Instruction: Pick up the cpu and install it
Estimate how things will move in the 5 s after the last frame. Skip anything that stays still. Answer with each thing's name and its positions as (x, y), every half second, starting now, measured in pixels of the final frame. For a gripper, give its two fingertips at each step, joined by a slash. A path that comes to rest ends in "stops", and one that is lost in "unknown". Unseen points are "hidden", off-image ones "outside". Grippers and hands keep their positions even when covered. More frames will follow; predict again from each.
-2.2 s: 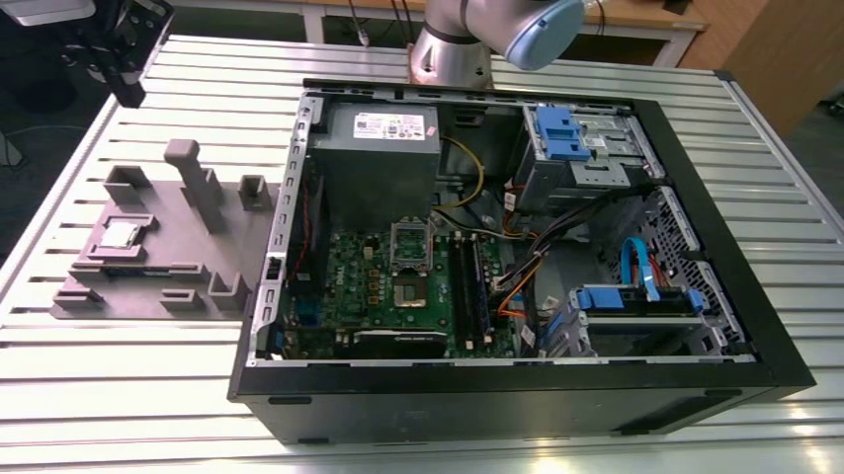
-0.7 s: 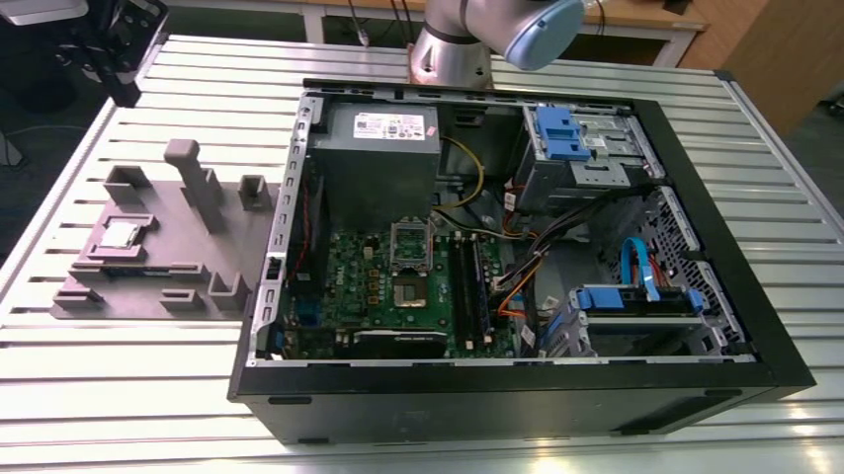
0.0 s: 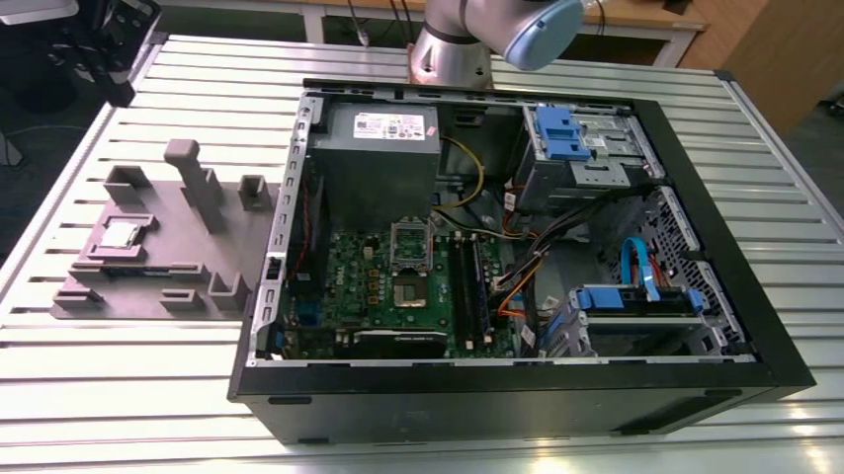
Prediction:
gripper: (126, 109)/(125, 109) (121, 109)/(120, 109) (116, 109)/(116, 108) (112, 108)/(111, 108) (108, 108)/(107, 108) (106, 108)/(105, 108) (105, 108)/(104, 108) (102, 108)/(101, 108) (99, 108)/(98, 108) stops

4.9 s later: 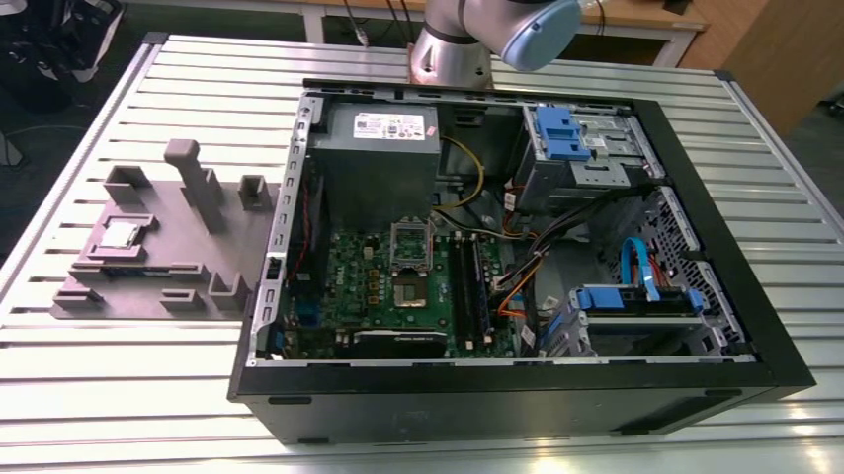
gripper: (93, 108)/(92, 108) (91, 108)/(91, 108) (90, 108)/(89, 108) (86, 108)/(85, 108) (83, 108)/(83, 108) (81, 108)/(80, 108) (80, 108)/(79, 108) (79, 108)/(79, 108) (71, 108)/(70, 108) (60, 108)/(60, 108) (51, 108)/(50, 108)

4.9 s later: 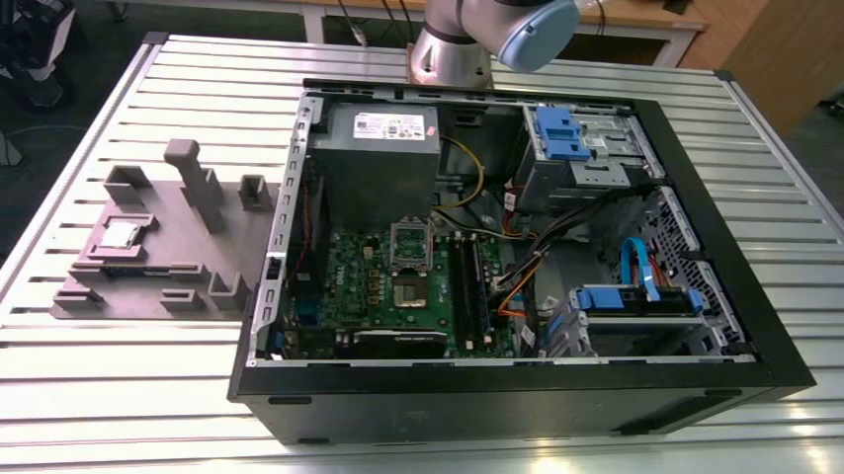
gripper: (53, 108)/(52, 108) (44, 108)/(44, 108) (37, 108)/(36, 108) (33, 109)/(32, 109) (32, 109)/(32, 109) (32, 109)/(31, 108) (32, 109)/(31, 108) (45, 109)/(19, 108) (54, 109)/(7, 105) (61, 107)/outside (66, 104)/outside

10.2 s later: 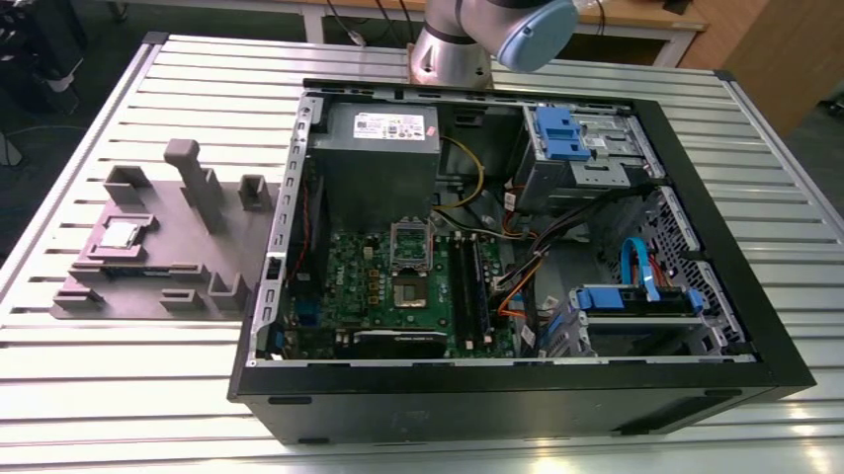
gripper: (69, 118)/outside (74, 122)/outside (75, 123)/outside (76, 124)/outside (76, 124)/outside (77, 125)/outside (78, 125)/outside (81, 128)/outside (85, 135)/outside (90, 142)/(6, 147) (89, 149)/(19, 153)

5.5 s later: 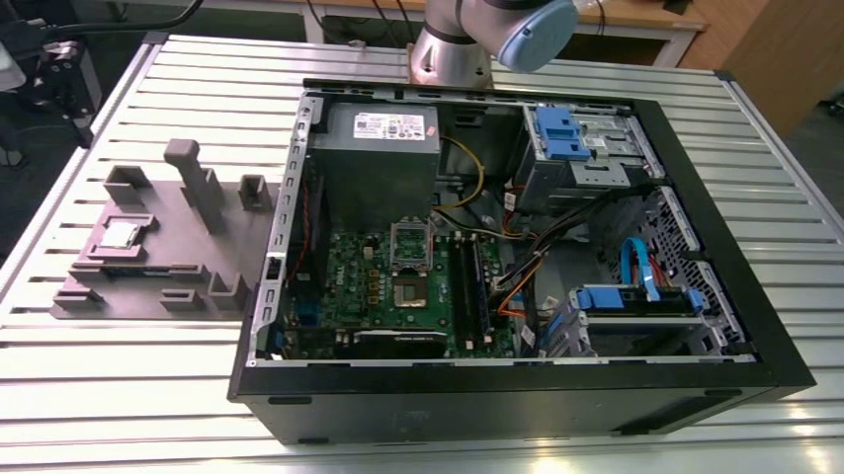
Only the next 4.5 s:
gripper: (89, 151)/(22, 154) (89, 151)/(22, 155) (90, 152)/(23, 156) (91, 153)/(24, 157) (92, 155)/(26, 159) (96, 161)/(32, 165) (101, 168)/(38, 171) (104, 177)/(43, 178) (106, 186)/(45, 188) (107, 187)/(46, 189)

